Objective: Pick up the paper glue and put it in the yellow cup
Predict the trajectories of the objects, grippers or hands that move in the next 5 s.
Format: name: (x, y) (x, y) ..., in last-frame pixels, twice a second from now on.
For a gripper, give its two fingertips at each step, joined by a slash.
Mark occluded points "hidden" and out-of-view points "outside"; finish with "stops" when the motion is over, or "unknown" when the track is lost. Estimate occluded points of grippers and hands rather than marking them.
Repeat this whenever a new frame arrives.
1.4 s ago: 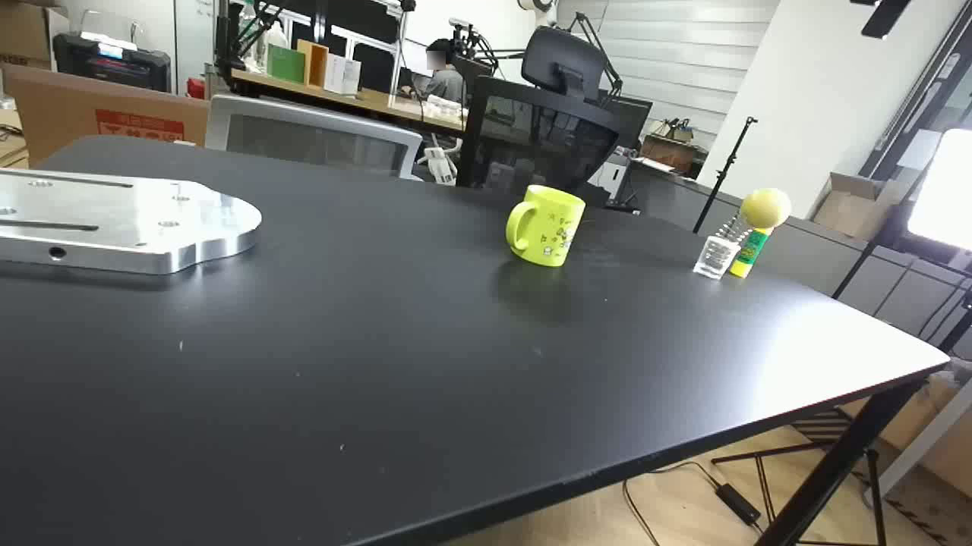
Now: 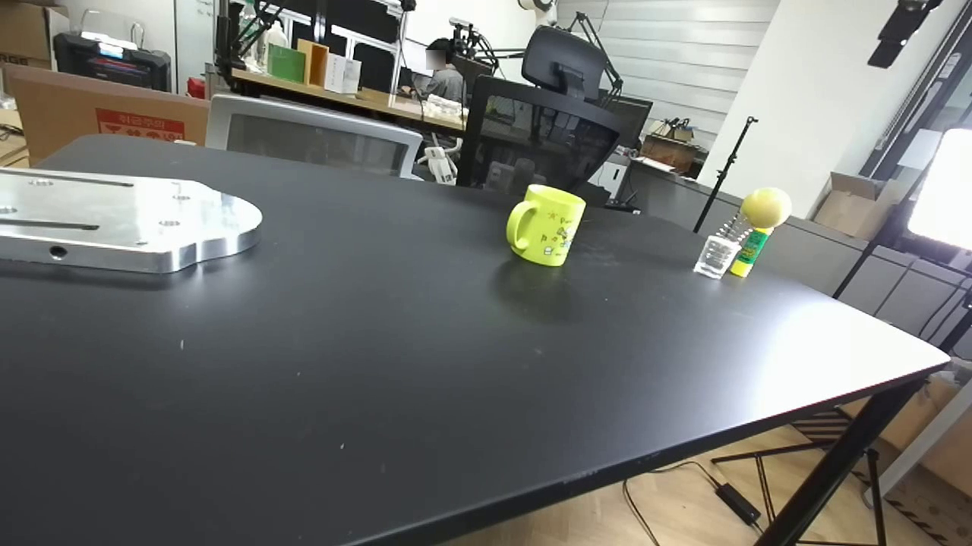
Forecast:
gripper: (876, 66)/(888, 43) (901, 106)/(907, 95) (933, 106)/(927, 99) (934, 105)/(917, 96) (929, 106)/(912, 98) (859, 129)/(839, 122) (808, 155)/(786, 152) (793, 196)/(771, 193) (788, 223)/(767, 221) (777, 239)/(758, 237) (763, 246)/(754, 245)

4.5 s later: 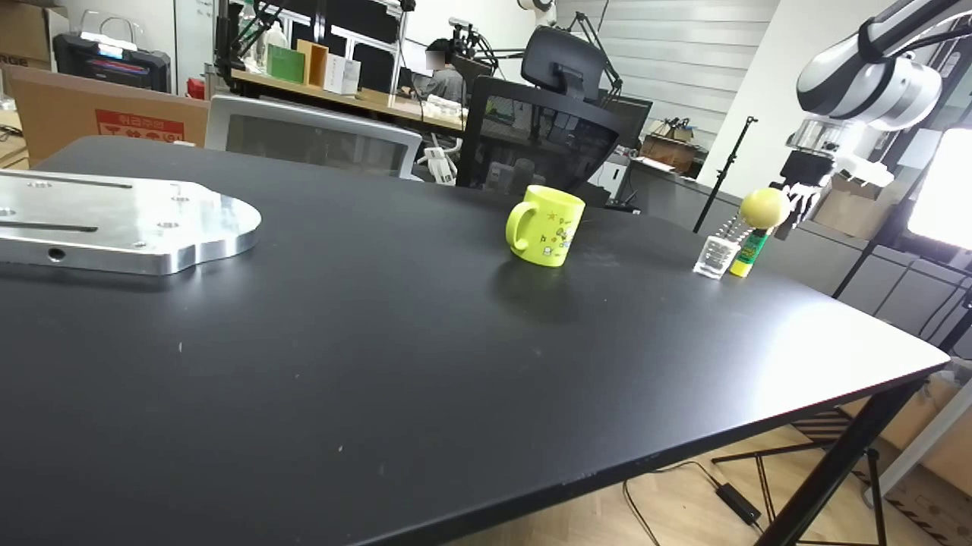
green and yellow glue stick: (752, 249) (753, 246) (769, 211) (764, 164) (701, 127) (632, 106) (603, 102) (595, 121) (584, 152) (576, 178) (571, 196)
gripper: (778, 238)/(758, 236) (764, 246)/(754, 245) (774, 218)/(765, 217) (789, 156)/(781, 154) (714, 118)/(708, 116) (636, 92)/(633, 88) (608, 100)/(608, 97) (609, 109)/(608, 106) (599, 153)/(598, 154) (583, 165)/(581, 167) (579, 188)/(578, 191)

